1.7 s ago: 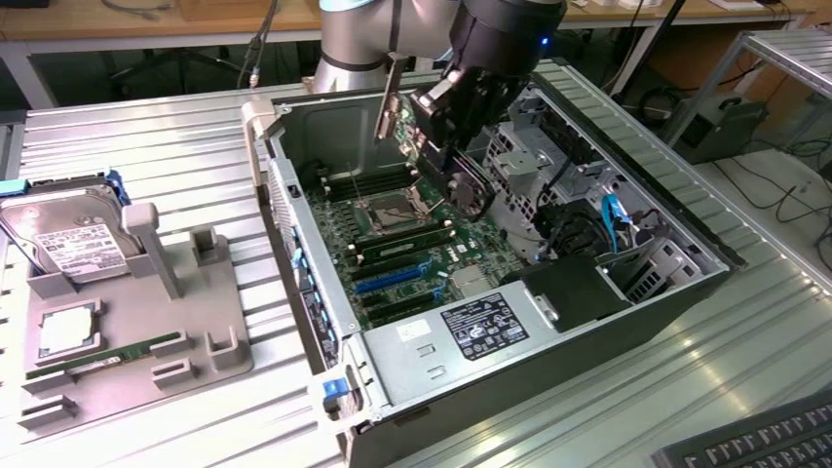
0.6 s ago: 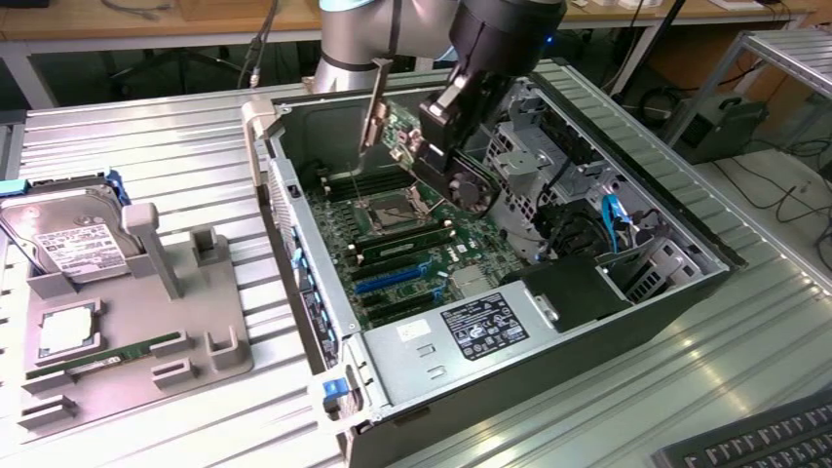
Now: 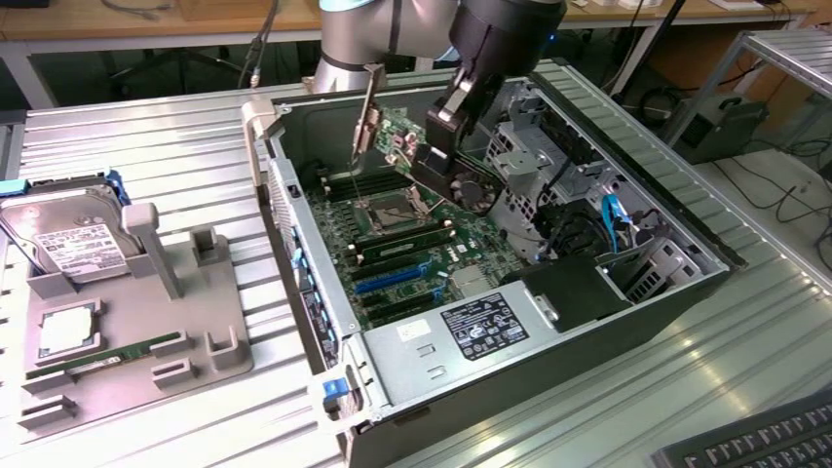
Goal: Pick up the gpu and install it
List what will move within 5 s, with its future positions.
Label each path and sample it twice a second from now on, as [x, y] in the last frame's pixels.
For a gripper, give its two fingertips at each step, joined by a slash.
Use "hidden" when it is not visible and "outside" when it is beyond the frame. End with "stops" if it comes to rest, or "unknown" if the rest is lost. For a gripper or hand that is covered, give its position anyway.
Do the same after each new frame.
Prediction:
graphics card with black fan: [428, 159] [427, 160] [427, 160] [428, 161] [428, 162] [429, 162] [429, 165] [429, 168] [428, 170] [426, 174] [425, 180]

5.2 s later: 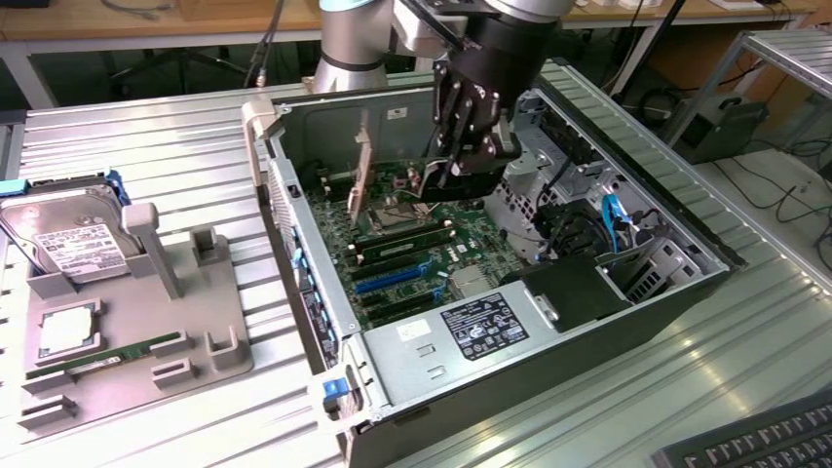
graphics card with black fan: [425, 182] [424, 188] [422, 194] [418, 201] [413, 208] [409, 216] [405, 223] [401, 229] [399, 235] [396, 242] [395, 247]
gripper: [442, 172]/[448, 184] [441, 178]/[447, 190] [440, 182]/[447, 194] [431, 192]/[437, 204] [420, 199]/[427, 211] [419, 206]/[425, 218] [417, 214]/[424, 225] [411, 221]/[417, 233] [409, 227]/[415, 238] [407, 232]/[413, 243] [403, 238]/[409, 249]

